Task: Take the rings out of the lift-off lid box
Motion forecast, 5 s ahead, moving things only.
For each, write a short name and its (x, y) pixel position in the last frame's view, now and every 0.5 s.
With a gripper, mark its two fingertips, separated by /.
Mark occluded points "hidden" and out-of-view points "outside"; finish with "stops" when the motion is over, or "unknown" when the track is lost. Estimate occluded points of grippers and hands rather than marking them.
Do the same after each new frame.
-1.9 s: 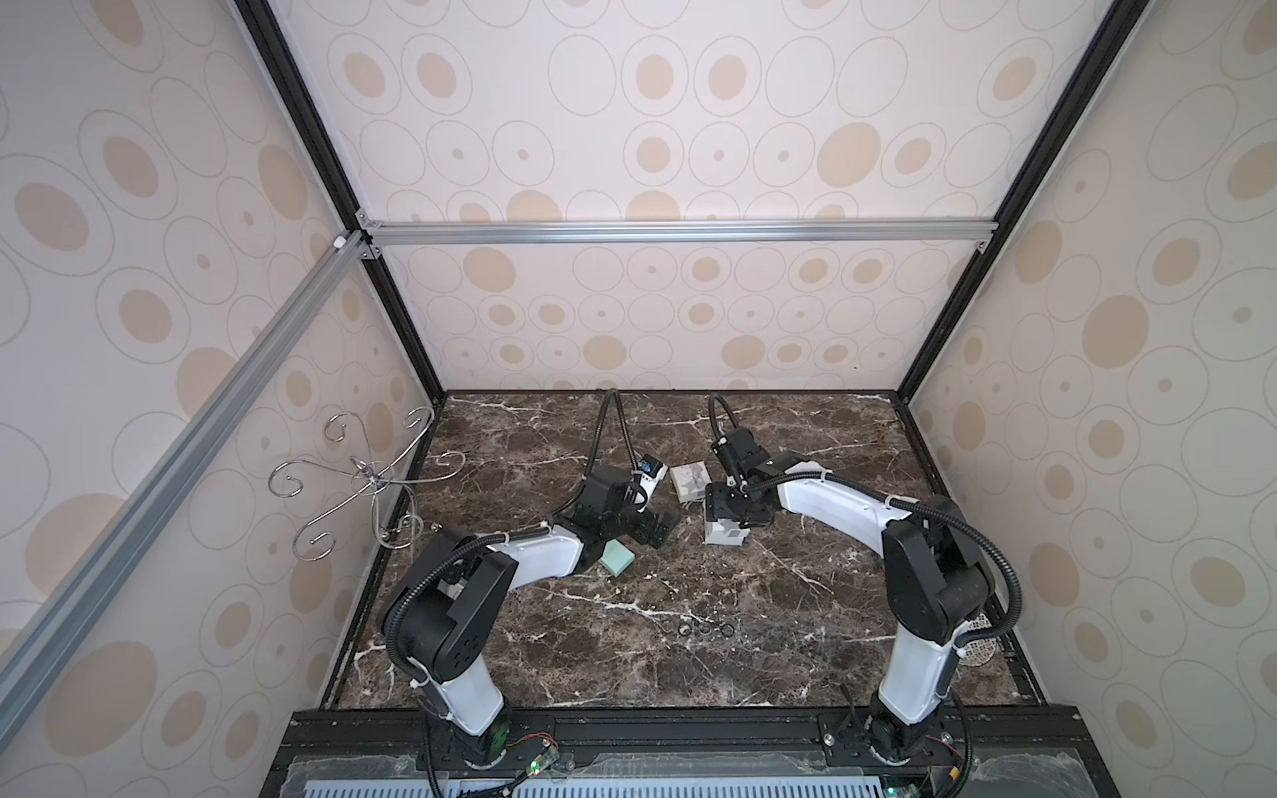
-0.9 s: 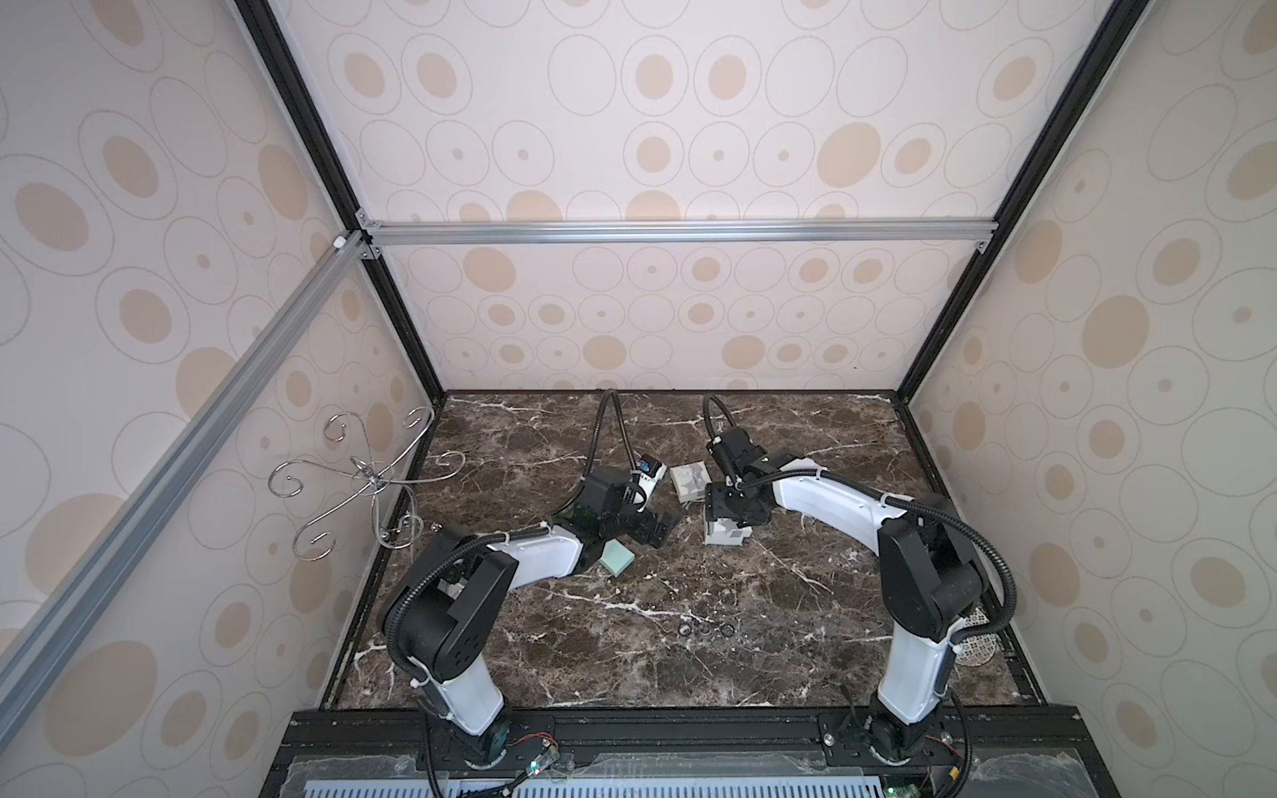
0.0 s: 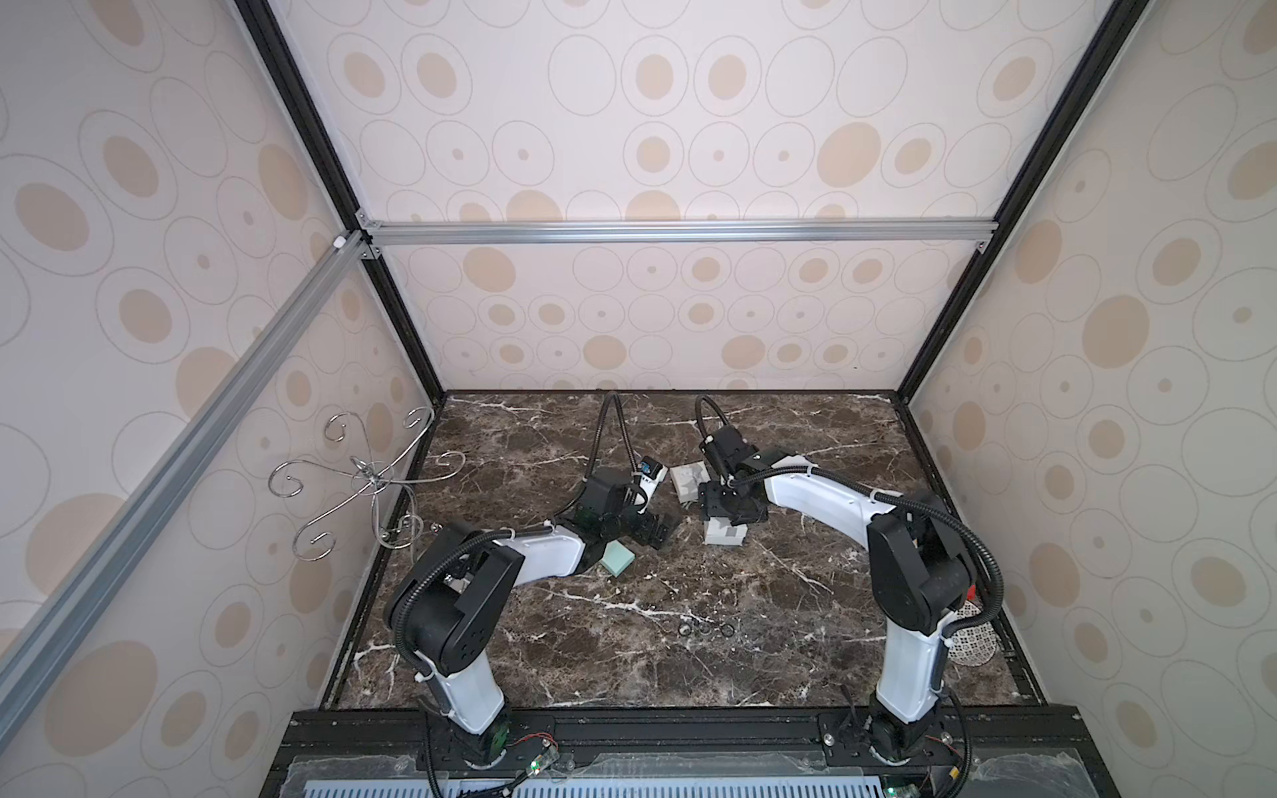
robot's left gripper: (643, 494)/(679, 516) (643, 494)/(679, 516) (646, 493)/(682, 515) (646, 497)/(682, 519) (652, 493)/(688, 515) (673, 497)/(709, 522) (675, 496)/(710, 520) (674, 495)/(710, 519) (629, 456)/(672, 479) (572, 464)/(618, 477) (561, 471)/(606, 482)
robot's right gripper: (706, 510)/(743, 512) (710, 508)/(757, 509) (724, 507)/(770, 508) (724, 522)/(769, 522) (724, 522)/(769, 522) (736, 511)/(781, 513) (735, 515)/(779, 516) (736, 514)/(780, 515) (709, 496)/(750, 481) (630, 563)/(660, 529) (609, 563)/(637, 533)

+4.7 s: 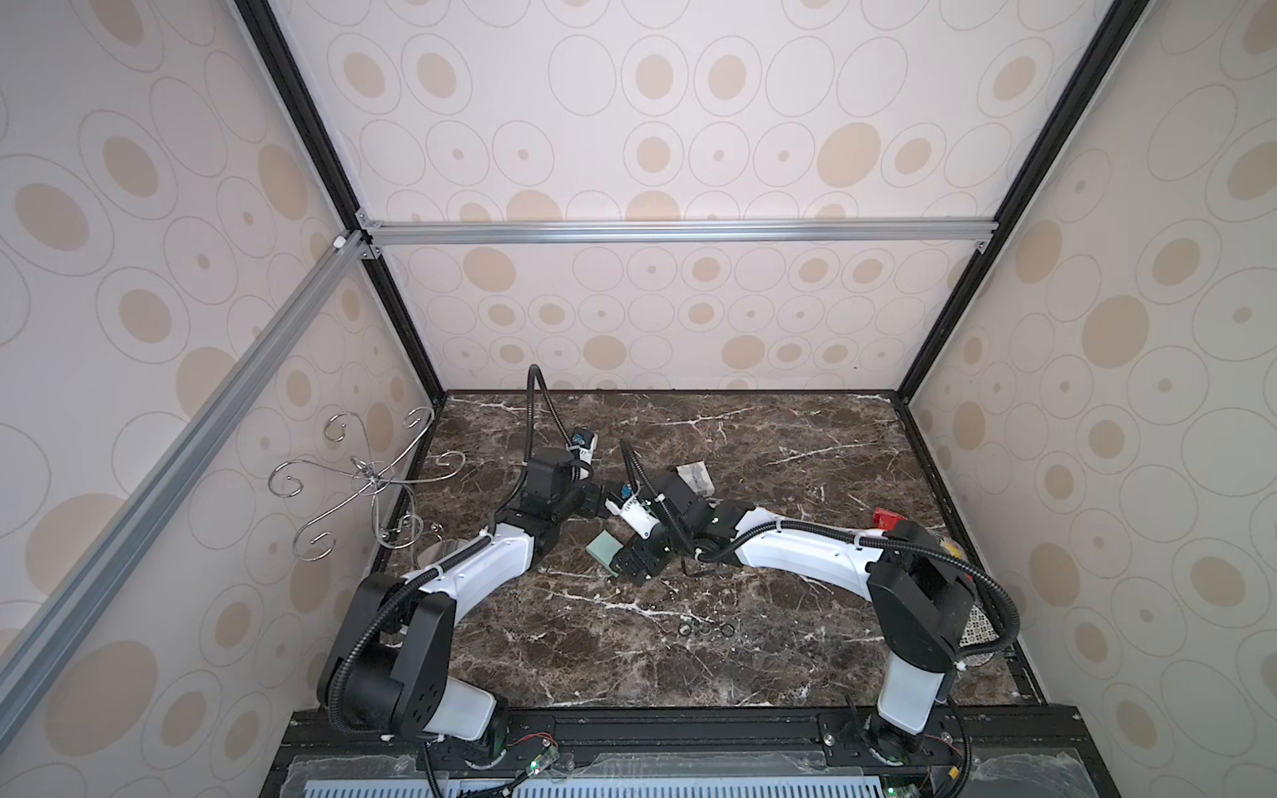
mint green box lid: (607, 551) (607, 549) (608, 547) (613, 543) (645, 541) (680, 521) (692, 501) stops
robot's left gripper: (569, 468)/(613, 480) (558, 469)/(602, 479) (553, 469)/(597, 478) (553, 467)/(597, 476) (561, 463)/(604, 474) (598, 468)/(637, 493) (633, 495)/(661, 541) (661, 504)/(683, 552) (668, 497)/(689, 537) stops
robot's right gripper: (614, 565)/(643, 530) (607, 562)/(634, 535) (605, 563)/(630, 540) (608, 558)/(626, 543) (644, 562)/(661, 549) (681, 535)/(696, 530) (693, 513)/(703, 512) (687, 511)/(693, 511) stops

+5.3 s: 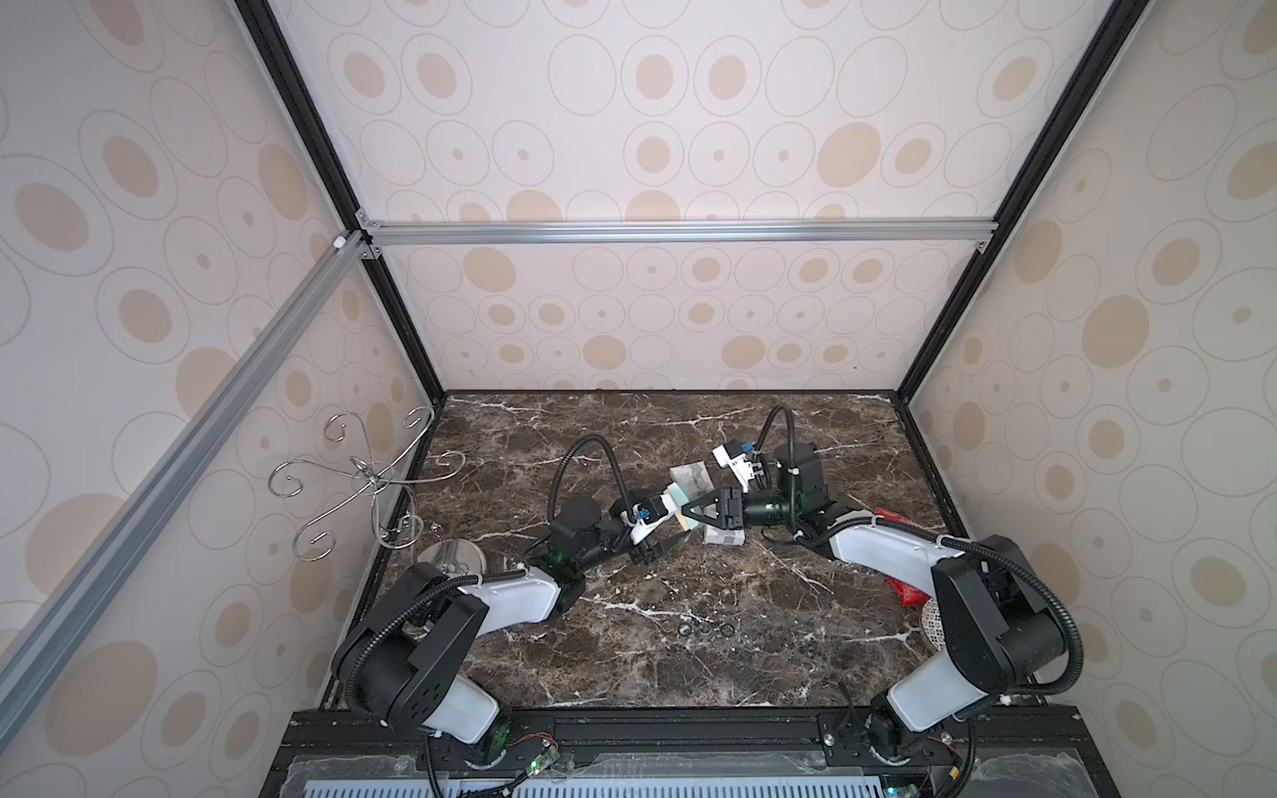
mint green box lid: (682, 503) (684, 501) (702, 489) (748, 525) (765, 578) stops
tan box base with black insert: (680, 509) (680, 509) (682, 509) (682, 519) (685, 523) (690, 530) (695, 534) (697, 533) (698, 531) (698, 531) (713, 527)
robot's left gripper: (670, 495)/(688, 530) (671, 495)/(689, 529) (670, 497)/(688, 531) (669, 507)/(686, 542) (672, 511)/(688, 547) (677, 518)/(691, 555) (683, 525)/(695, 563) (684, 526)/(696, 564) (689, 520)/(701, 557) (689, 521)/(701, 558) (680, 510)/(700, 562)
robot's right gripper: (685, 510)/(691, 511) (689, 509)/(694, 510) (704, 497)/(709, 499) (743, 531)/(760, 530) (759, 586)/(781, 584) (747, 552)/(789, 549) (726, 515)/(737, 518) (705, 531)/(712, 532) (702, 532)/(702, 532) (704, 531)/(704, 531) (714, 522)/(714, 522)

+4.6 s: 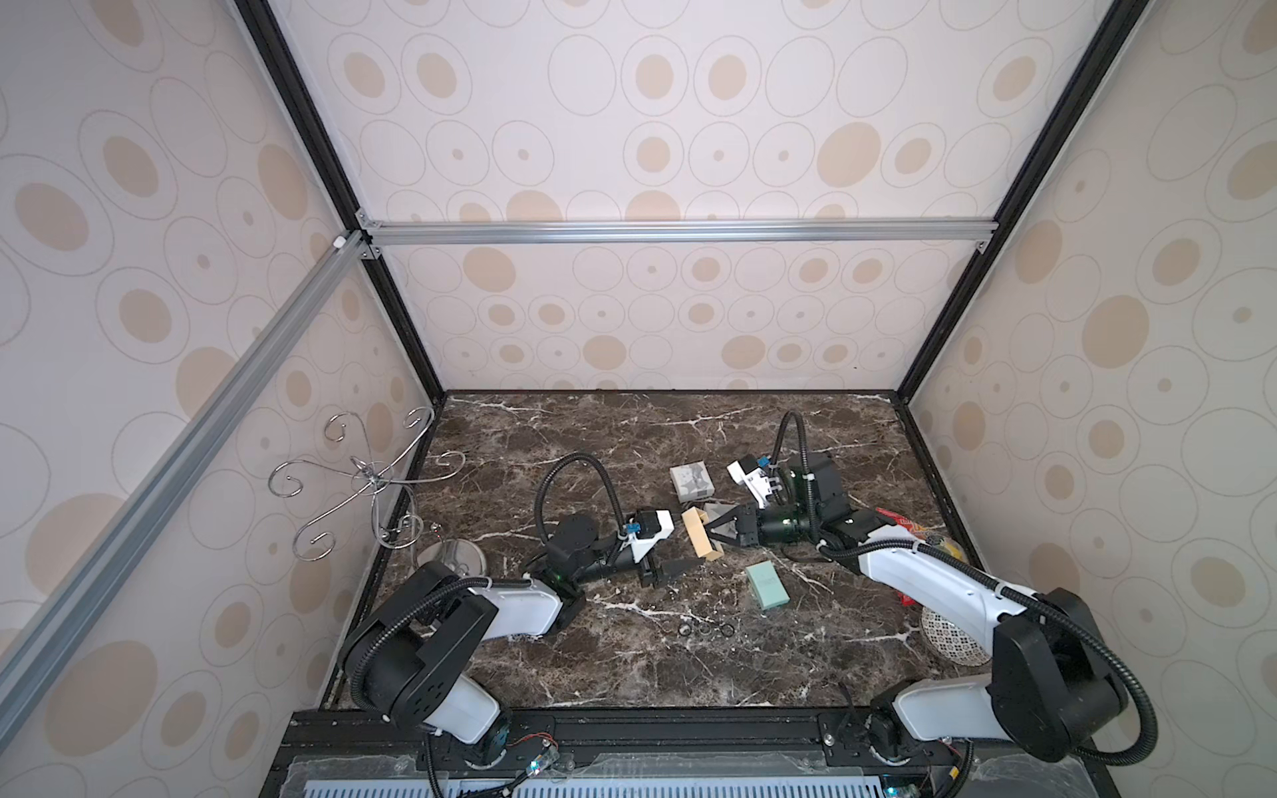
tan box base with black insert: (698, 531) (716, 527) (701, 546) (688, 561) stops
robot's left gripper: (690, 520)/(702, 558) (675, 507)/(697, 559) (639, 499)/(674, 534) (621, 510)/(659, 539) (625, 506)/(661, 539) (618, 497)/(657, 530) (614, 519)/(653, 545) (617, 537)/(657, 559) (625, 543)/(663, 564) stops
robot's right gripper: (705, 531)/(705, 531) (719, 519)/(719, 519) (698, 547)/(698, 547) (678, 552)/(678, 552) (675, 561)/(675, 556) (677, 553)/(679, 515) (693, 514)/(726, 480) (695, 551)/(707, 546) (681, 563)/(689, 560) stops

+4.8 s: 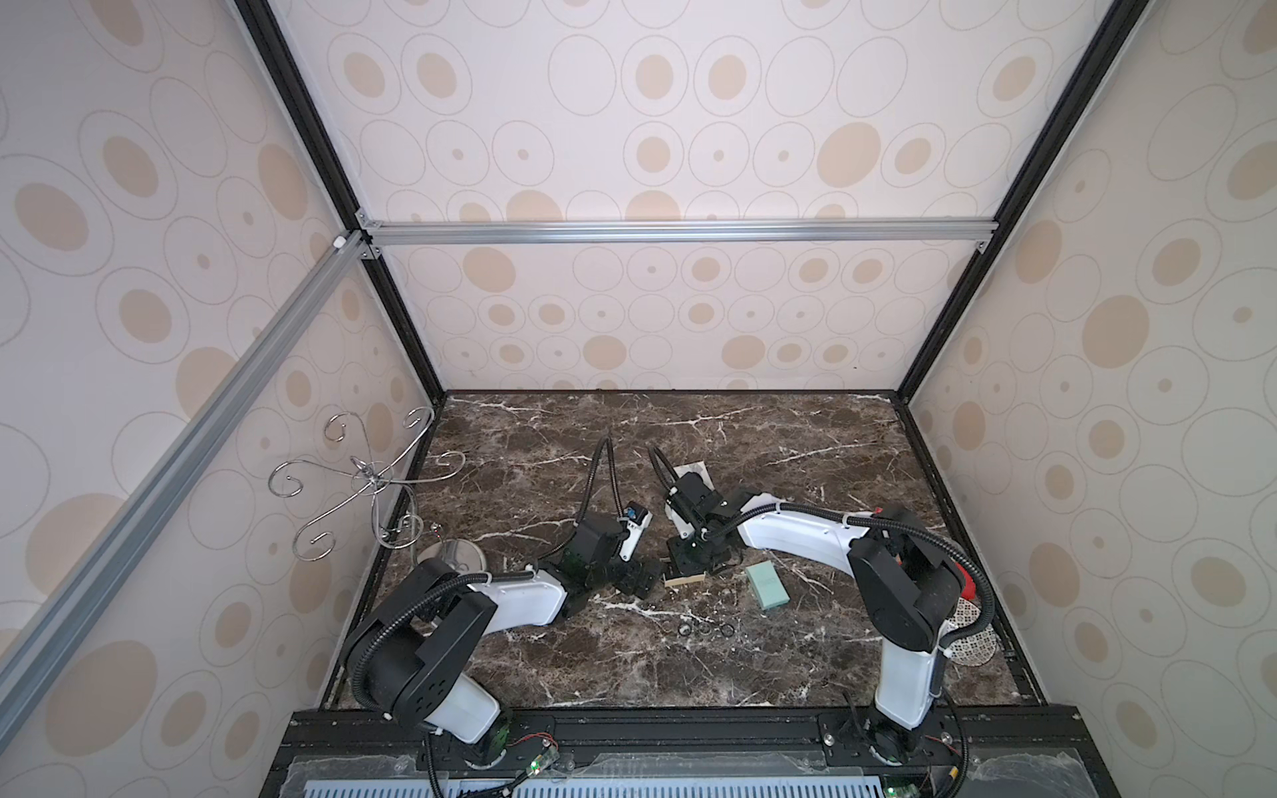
robot's left gripper: (627, 545)/(665, 566) (628, 547)/(666, 568) (631, 549)/(669, 570) (633, 549)/(670, 571) (635, 546)/(672, 567) (636, 545)/(673, 567) (637, 544)/(673, 566) (636, 545)/(673, 567) (637, 541)/(674, 564) (611, 499)/(653, 516) (585, 493)/(628, 505)
robot's right gripper: (678, 568)/(684, 566) (680, 566)/(680, 566) (680, 564)/(680, 564) (676, 562)/(676, 562) (678, 568)/(678, 568) (680, 563)/(680, 563) (675, 556)/(675, 556) (675, 553)/(675, 553) (684, 554)/(684, 554) (682, 580)/(682, 580) (649, 613)/(649, 613)

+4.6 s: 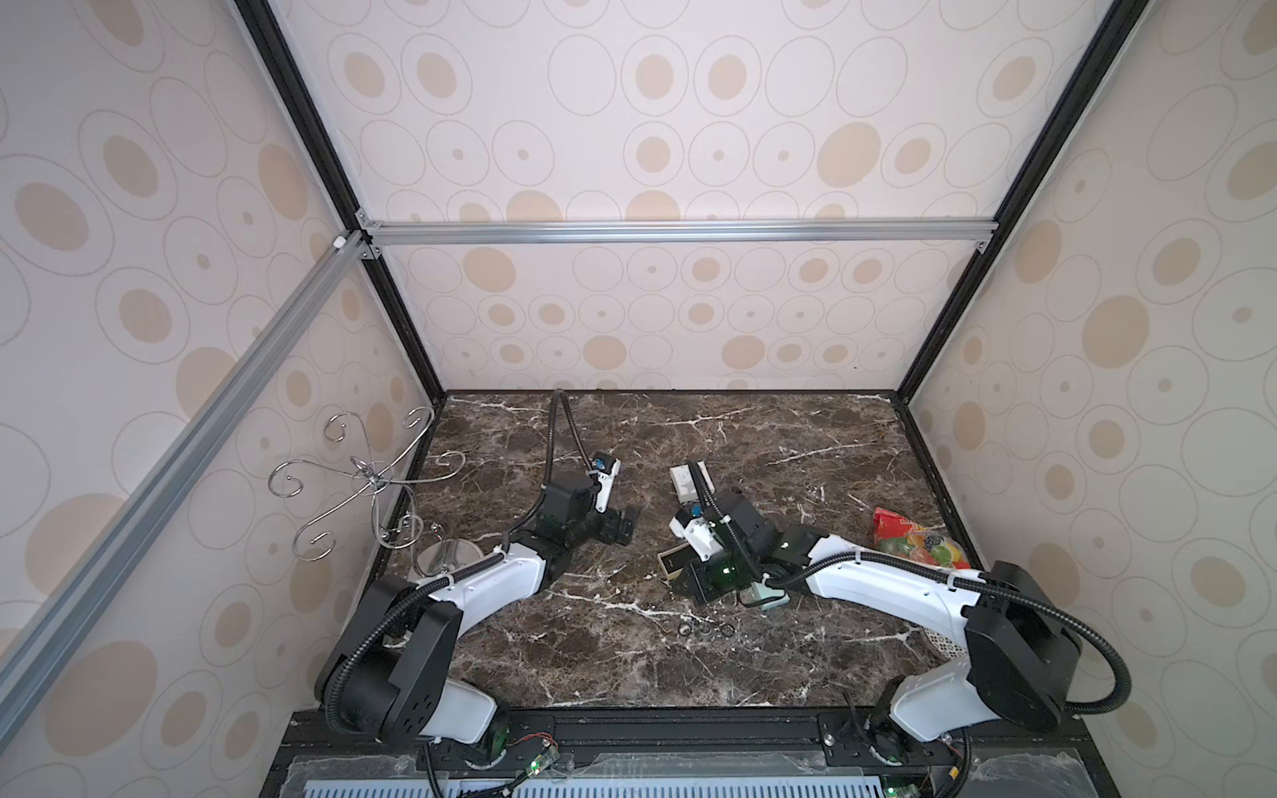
robot's left gripper: (597, 493)/(639, 508) (584, 493)/(627, 504) (583, 493)/(626, 504) (584, 494)/(627, 505) (584, 496)/(627, 508) (584, 496)/(626, 508) (584, 495)/(627, 507) (589, 501)/(630, 513) (597, 521)/(637, 536) (616, 526)/(649, 546) (654, 544)/(674, 573)
robot's right gripper: (675, 588)/(675, 588) (644, 617)/(644, 617) (643, 625)/(643, 625) (641, 626)/(645, 623) (639, 629)/(650, 620) (637, 632)/(651, 621) (623, 643)/(651, 618) (615, 650)/(644, 619) (622, 645)/(643, 613) (657, 578)/(670, 567) (652, 568)/(663, 559)

